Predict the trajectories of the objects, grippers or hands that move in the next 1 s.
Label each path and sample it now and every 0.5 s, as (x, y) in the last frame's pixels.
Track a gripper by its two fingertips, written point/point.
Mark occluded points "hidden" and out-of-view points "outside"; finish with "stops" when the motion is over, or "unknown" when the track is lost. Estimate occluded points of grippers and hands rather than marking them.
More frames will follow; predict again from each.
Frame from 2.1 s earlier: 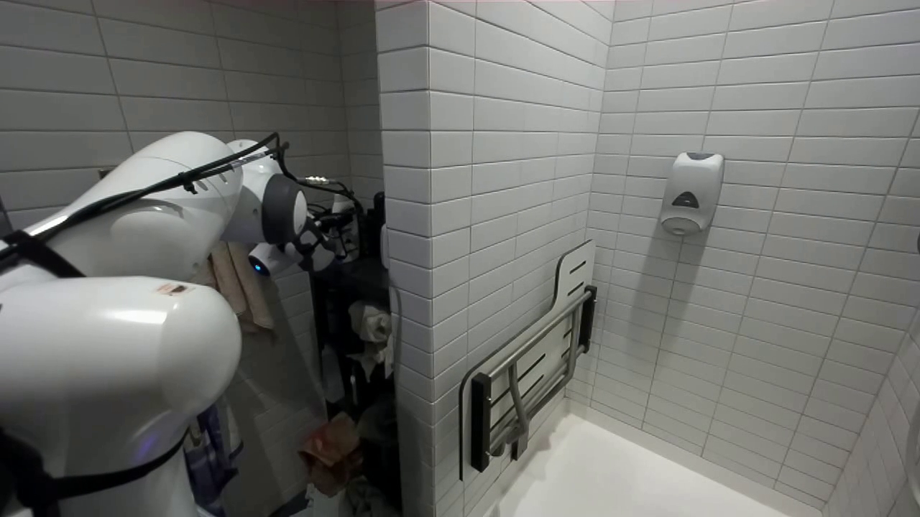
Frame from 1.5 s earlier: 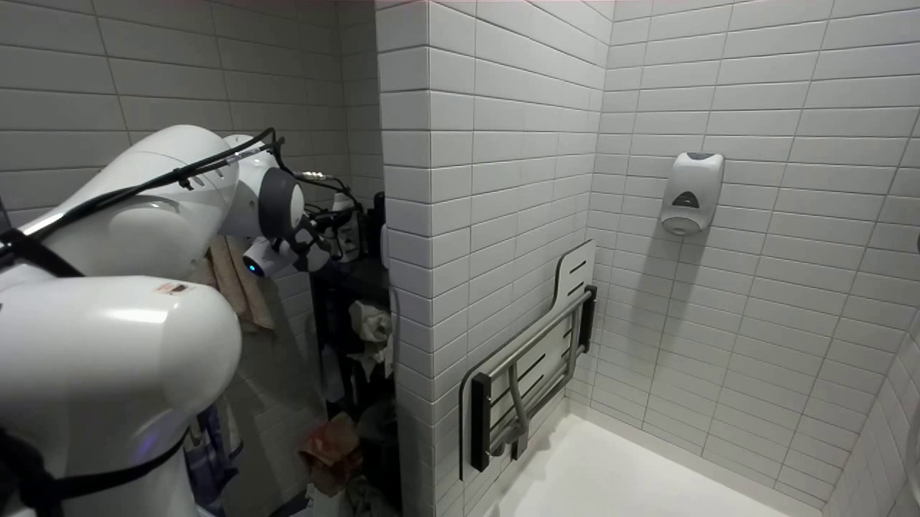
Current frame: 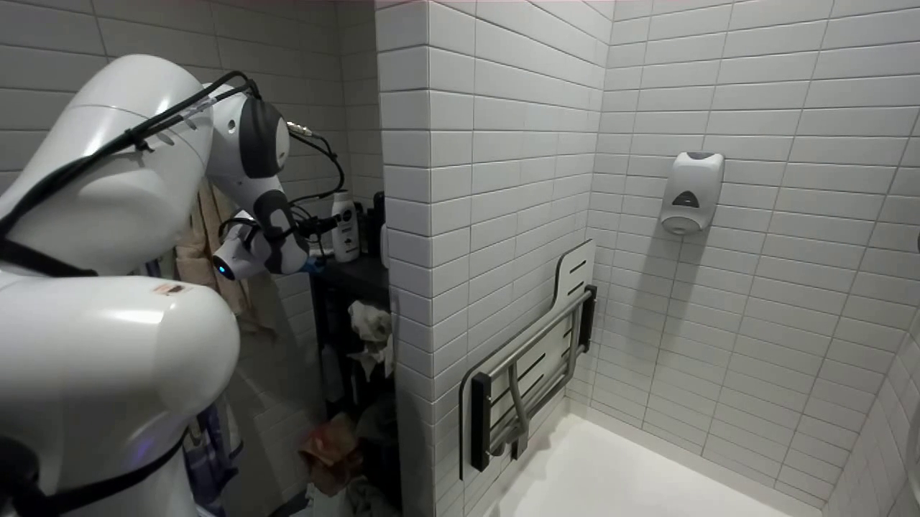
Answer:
gripper: (340, 214)/(319, 215) (331, 219)/(310, 220) (324, 226)/(301, 228)

